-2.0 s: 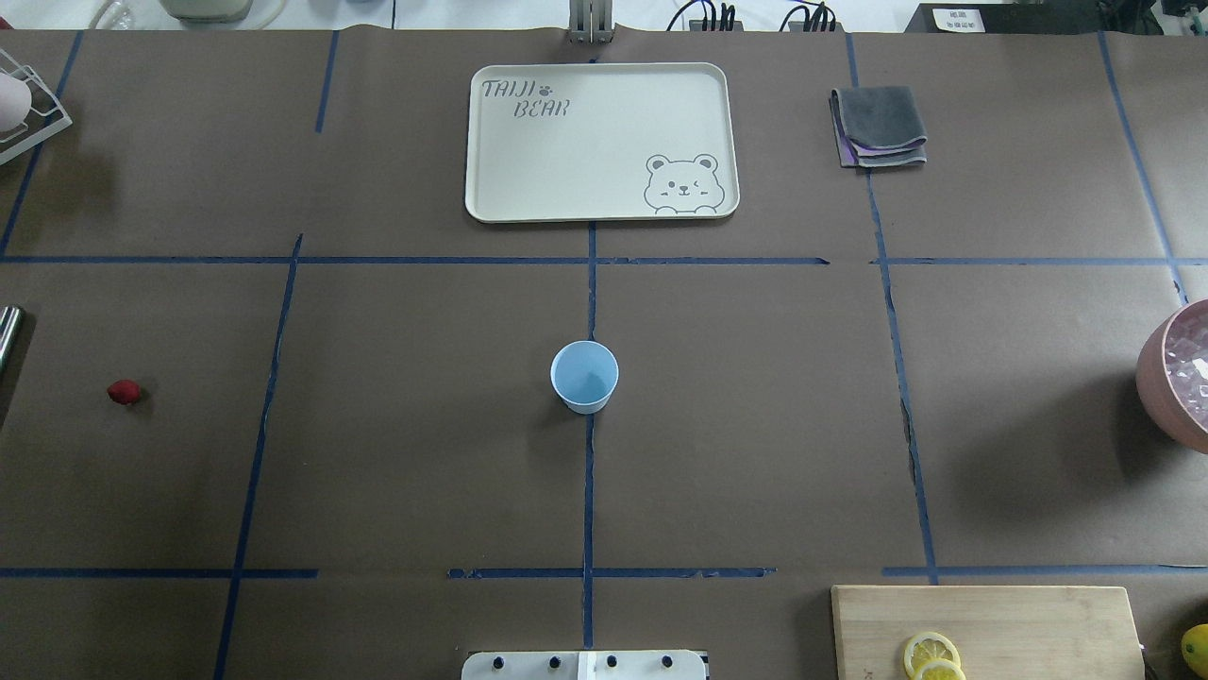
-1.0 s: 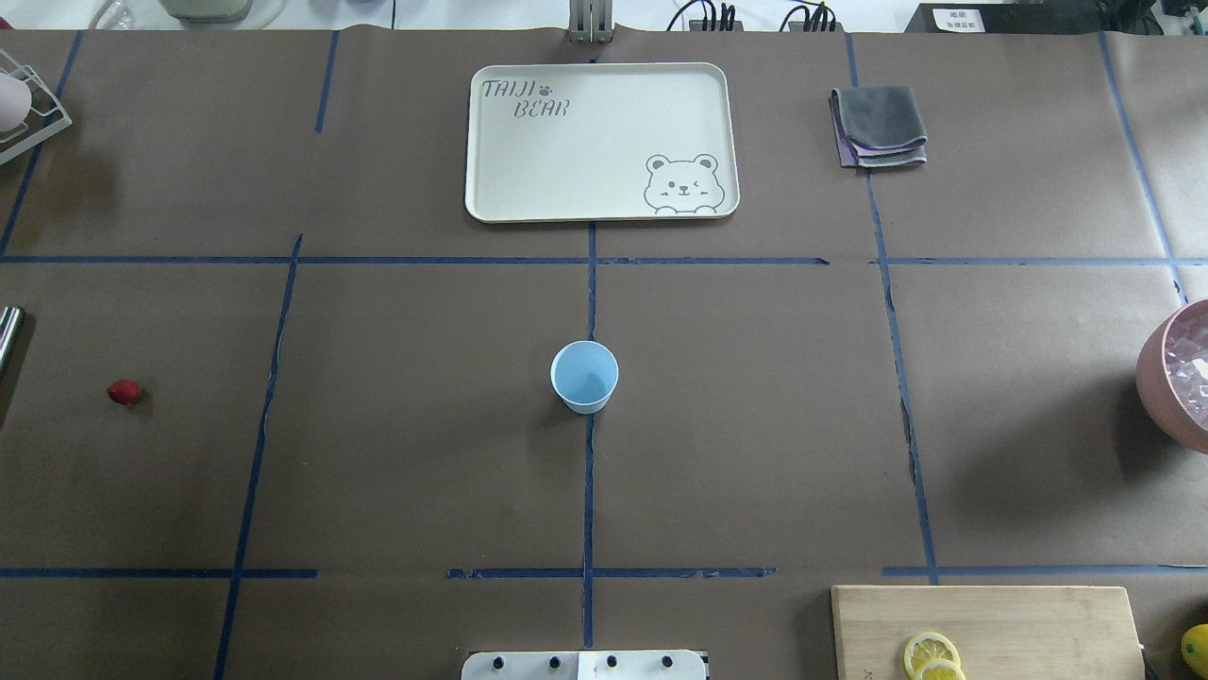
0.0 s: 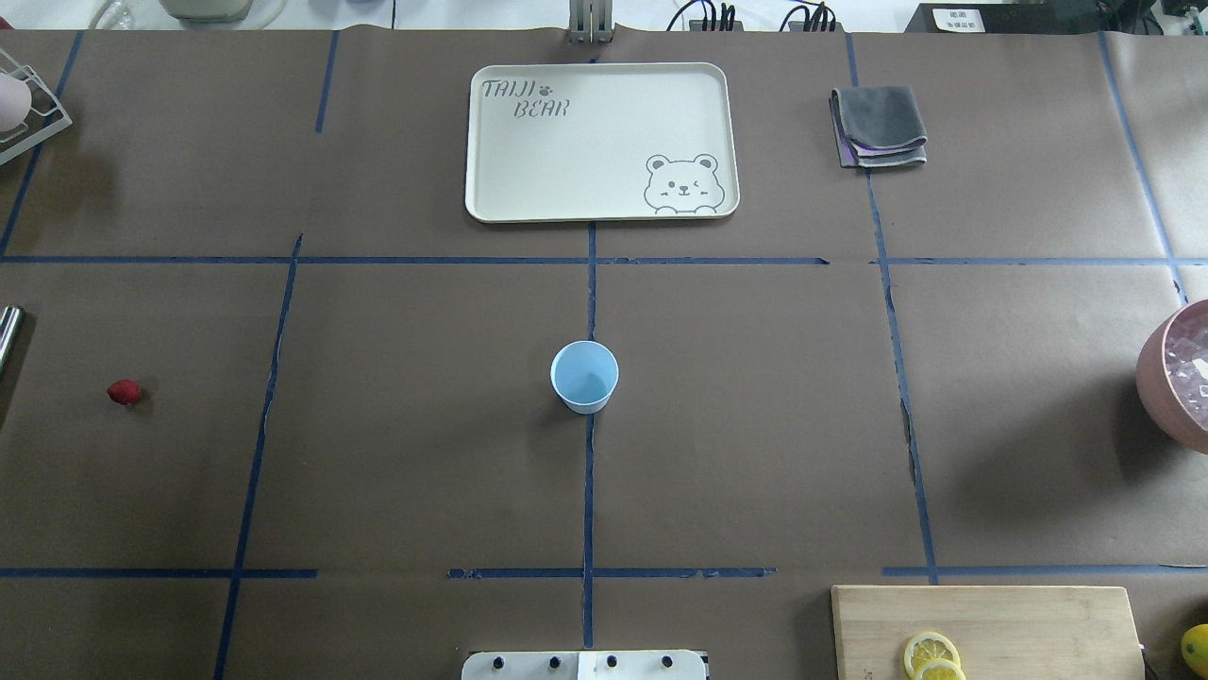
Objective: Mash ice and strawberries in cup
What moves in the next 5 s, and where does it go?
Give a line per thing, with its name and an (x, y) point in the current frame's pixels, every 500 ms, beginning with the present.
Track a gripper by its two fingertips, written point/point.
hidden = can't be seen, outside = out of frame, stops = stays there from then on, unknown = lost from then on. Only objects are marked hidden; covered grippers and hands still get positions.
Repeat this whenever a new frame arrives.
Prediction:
clear ice cube: hidden hidden hidden hidden hidden (1017, 270) (894, 299) (698, 345) (574, 373) (574, 371) (584, 378)
robot's right gripper: outside outside outside outside outside (1136, 292)/(1152, 286) (824, 307)/(843, 306) (621, 364)/(641, 364) (554, 378)/(573, 378) (558, 375)/(577, 375) (570, 368)/(590, 368)

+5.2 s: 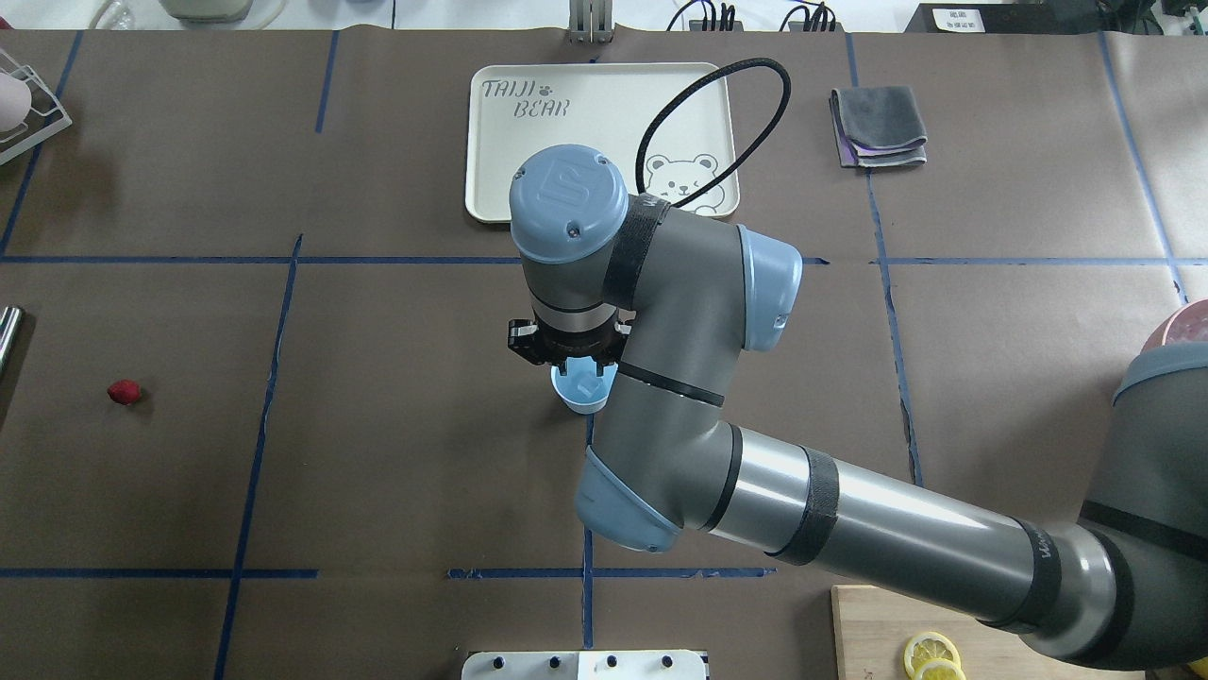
robot's right gripper: (567, 369)/(593, 369) (546, 354)/(614, 355) (618, 287)/(705, 291) (877, 254)/(964, 245) (1103, 258)/(1180, 233) (1195, 306)/outside outside (1203, 358)/outside (1199, 355)/outside (1186, 362)/outside (1184, 369)/outside

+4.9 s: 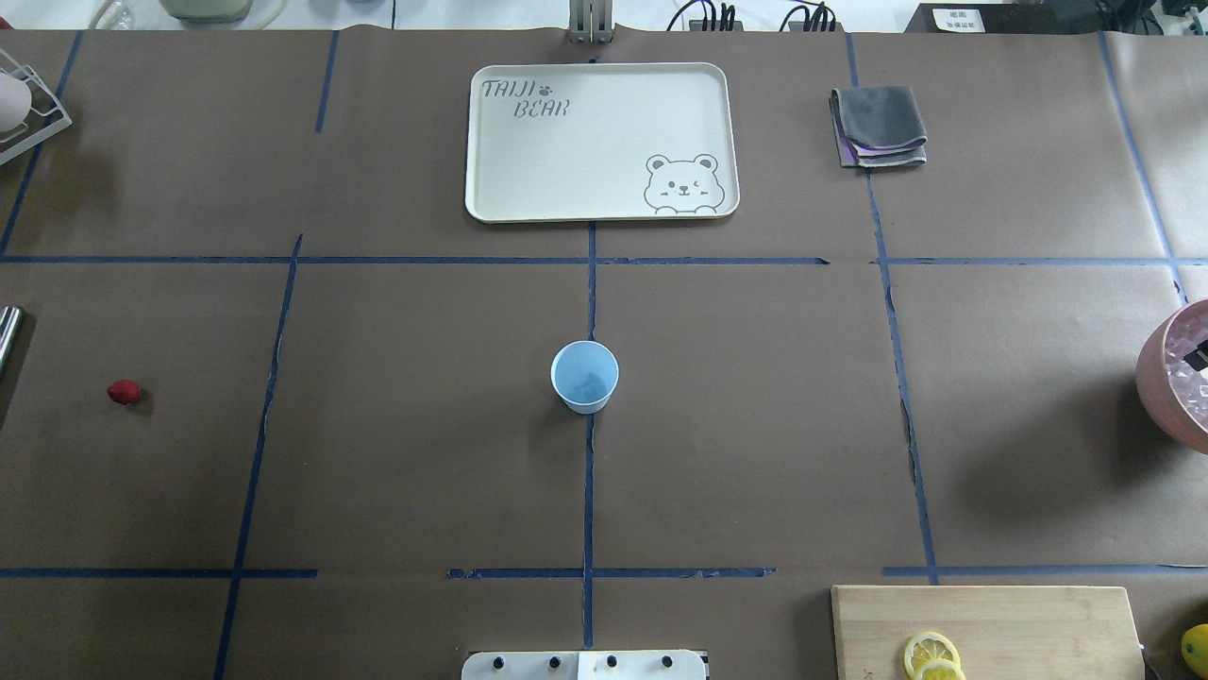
clear ice cube: (1195, 372) (1195, 372) (1195, 372) (1195, 372) (1195, 372) (1195, 371) (1195, 365) (1195, 349) (1180, 306) (1011, 281) (797, 312)
robot's right gripper: (1184, 368)/outside (1183, 375)/outside (1183, 379)/outside (1186, 382)/outside (1189, 386)/outside (1191, 387)/outside (1194, 382)/outside (1197, 368)/outside (1189, 327)/(1203, 318) (1009, 293)/(1026, 286) (791, 321)/(811, 318)

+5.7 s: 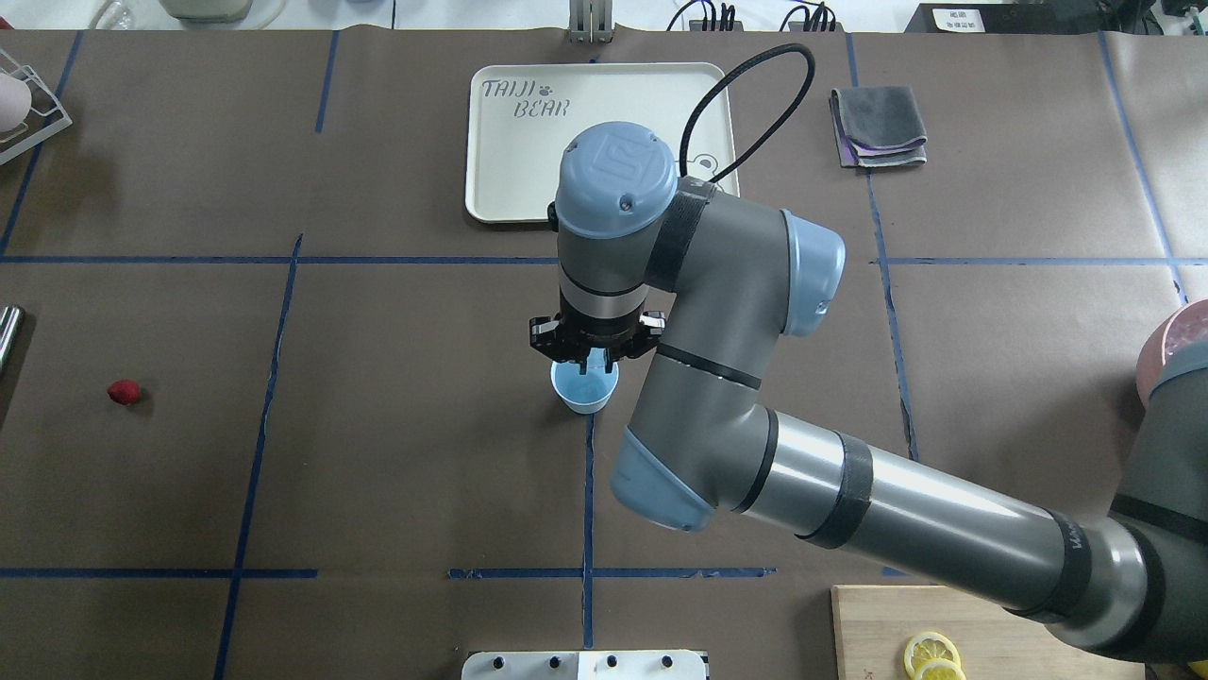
clear ice cube: (595, 361) (587, 375) (579, 389) stops
robot's right gripper: (587, 365)/(607, 364) (569, 384)/(588, 382) (561, 381)/(593, 379) (550, 363)/(614, 360) (647, 323)/(731, 321) (884, 302)/(972, 286) (1120, 314)/(1203, 277) outside outside outside outside

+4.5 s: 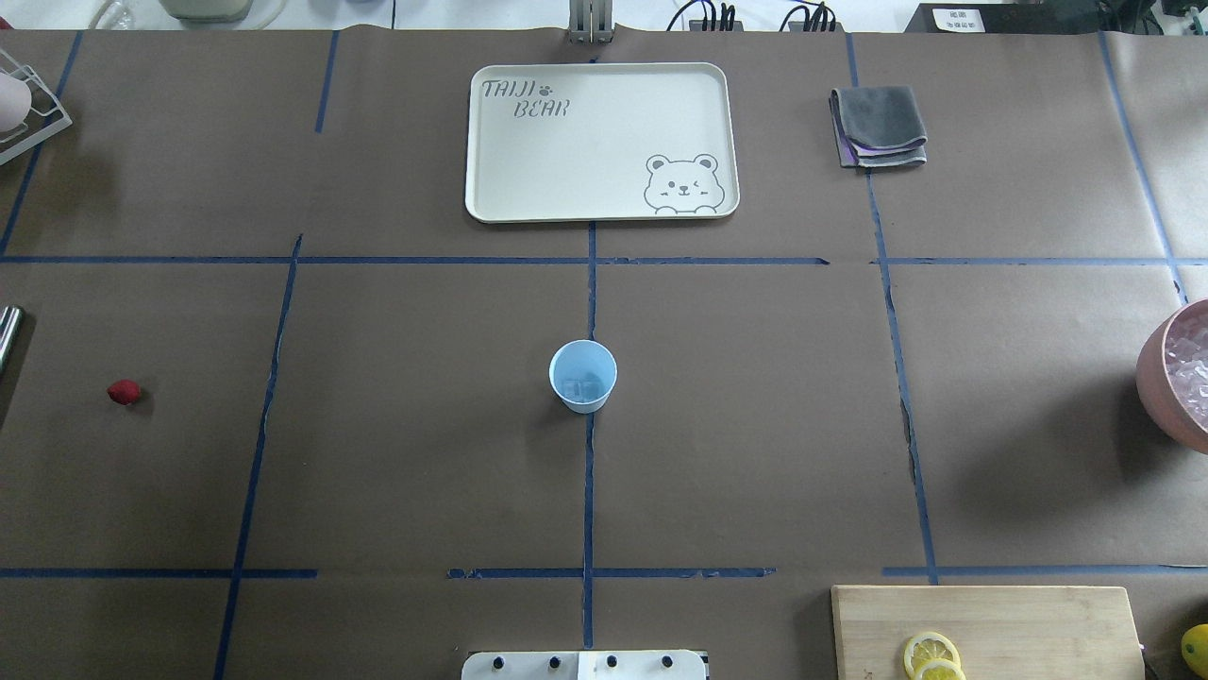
clear ice cube: hidden hidden hidden hidden hidden hidden hidden hidden hidden (1051, 246) (827, 297)
robot's right gripper: outside outside outside outside outside outside outside outside outside (1062, 259)/(1077, 251) (820, 299)/(838, 296)

